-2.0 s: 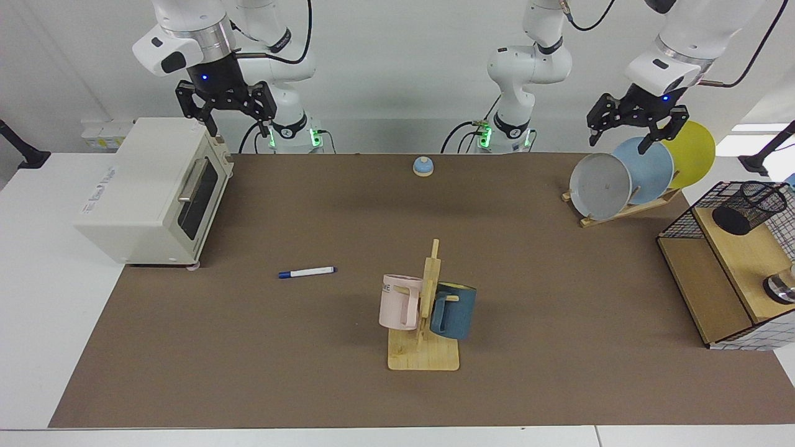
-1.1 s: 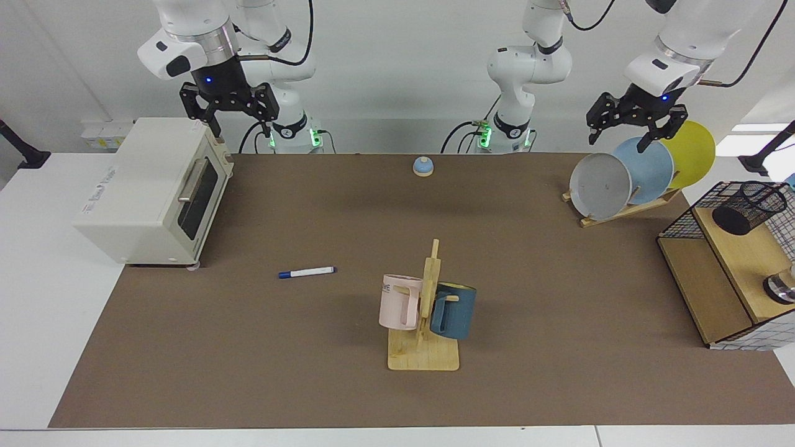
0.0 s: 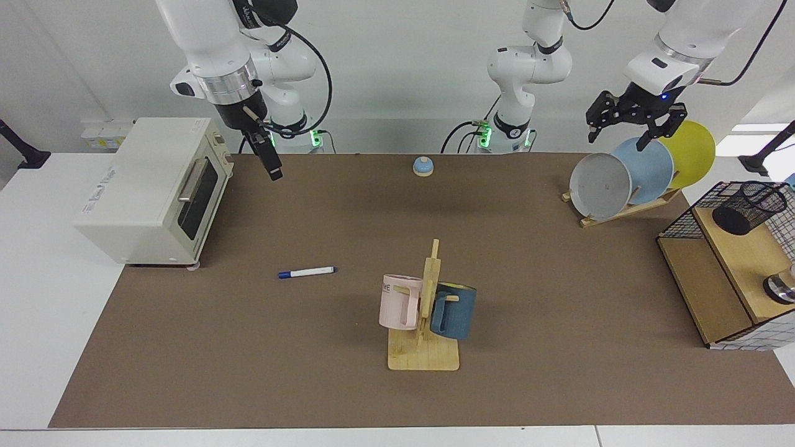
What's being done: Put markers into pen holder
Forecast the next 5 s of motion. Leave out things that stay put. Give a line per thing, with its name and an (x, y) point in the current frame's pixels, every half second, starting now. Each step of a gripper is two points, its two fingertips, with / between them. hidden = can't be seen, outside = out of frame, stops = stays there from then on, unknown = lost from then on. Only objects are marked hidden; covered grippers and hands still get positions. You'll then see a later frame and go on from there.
white marker with blue cap: (307, 272) (307, 272) (307, 272) (307, 272) (307, 272) (307, 272) (307, 272) (307, 273) (306, 277) (299, 249) (291, 206)
robot's right gripper: (262, 154)/(278, 179) (275, 170)/(277, 202) (296, 210)/(300, 241) (302, 233)/(305, 263) (303, 254)/(306, 283) (302, 265)/(306, 293) (303, 266)/(307, 293) (303, 274)/(306, 289) (302, 280)/(303, 285) (295, 252)/(296, 257) (284, 205)/(286, 210)

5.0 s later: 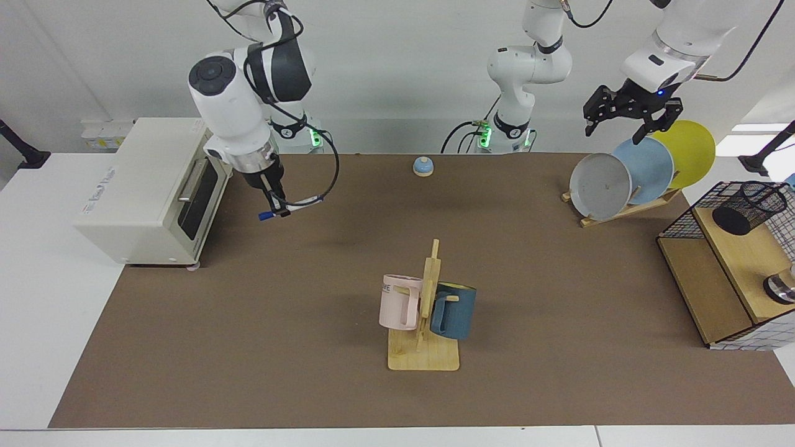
white marker with blue cap: (291, 207) (302, 163) (357, 144) (416, 143) (444, 158) (453, 160) (461, 164) stops
robot's left gripper: (589, 134)/(633, 141) (583, 133)/(628, 141) (564, 131)/(606, 144) (537, 132)/(571, 158) (502, 131)/(529, 158) (483, 147)/(500, 167) (470, 150)/(485, 170) (470, 152)/(483, 170) (468, 152)/(479, 169) (473, 154)/(481, 171) (474, 155)/(482, 170)
robot's right gripper: (284, 206)/(286, 211) (292, 169)/(295, 173) (359, 145)/(361, 149) (407, 146)/(408, 150) (435, 161)/(436, 165) (446, 165)/(447, 169) (458, 169)/(460, 173) stops

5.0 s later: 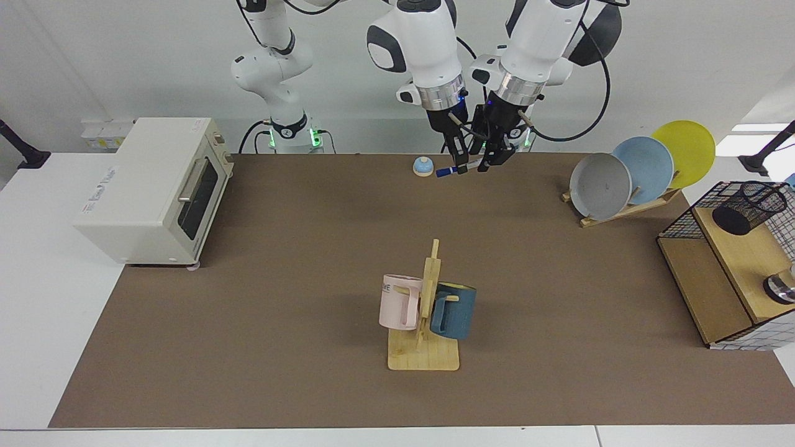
white marker with blue cap: (466, 166) (465, 166) (465, 165) (465, 165) (467, 166) (485, 171) (537, 170) (600, 164) (631, 158) (665, 152) (697, 148)
robot's left gripper: (474, 155)/(482, 170) (473, 155)/(481, 170) (473, 158)/(479, 168) (475, 160)/(477, 166) (482, 163)/(485, 168) (517, 164)/(521, 168) (564, 156)/(569, 160) (618, 145)/(626, 148) (651, 138)/(658, 140) (694, 130)/(702, 133) (731, 120)/(739, 123)
robot's right gripper: (461, 169)/(462, 174) (461, 169)/(463, 173) (461, 168)/(463, 172) (461, 168)/(463, 172) (429, 152)/(441, 170) (337, 151)/(368, 167) (262, 149)/(303, 153) (243, 153)/(288, 153) (240, 148)/(286, 147) (227, 149)/(272, 150) (232, 147)/(276, 150)

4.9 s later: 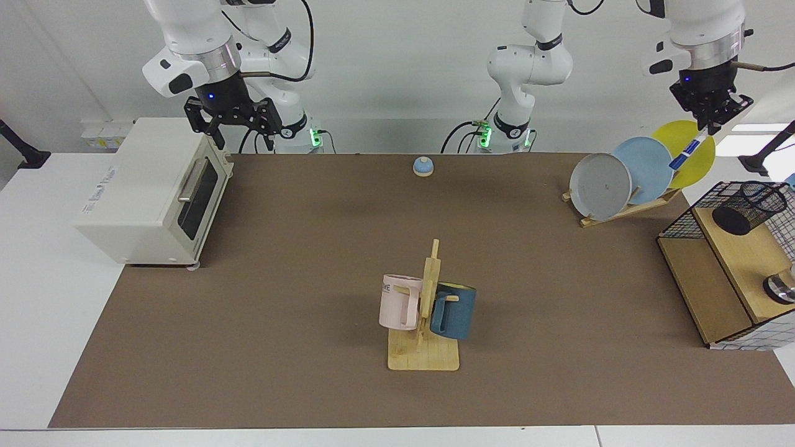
white marker with blue cap: (688, 149) (739, 142) (768, 148) (792, 159) (794, 160) (794, 167) (793, 185) (790, 190) (779, 193) (767, 199) (757, 203)
robot's left gripper: (725, 122)/(734, 125) (773, 119)/(782, 122) outside outside outside outside outside outside outside (787, 184)/(791, 190) (778, 186)/(782, 192)

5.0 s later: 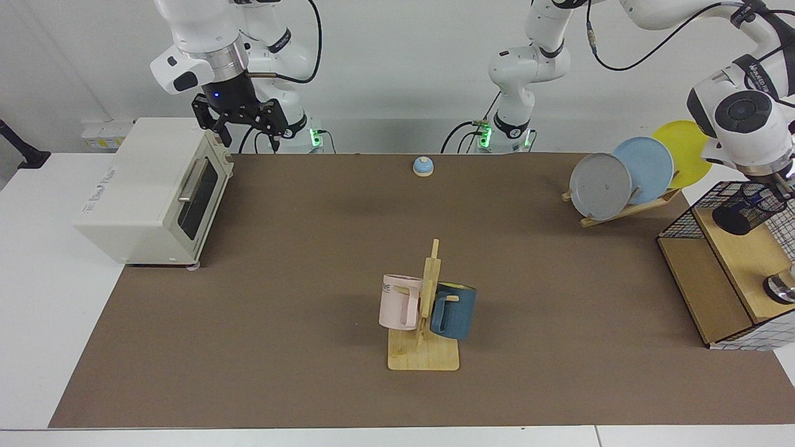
robot's left gripper: (778, 186)/(782, 192) (775, 187)/(779, 193) (767, 181)/(782, 201) (780, 175)/outside (787, 149)/outside (685, 130)/(734, 146) (617, 138)/(664, 150) (593, 142)/(640, 149) (600, 144)/(647, 150) stops

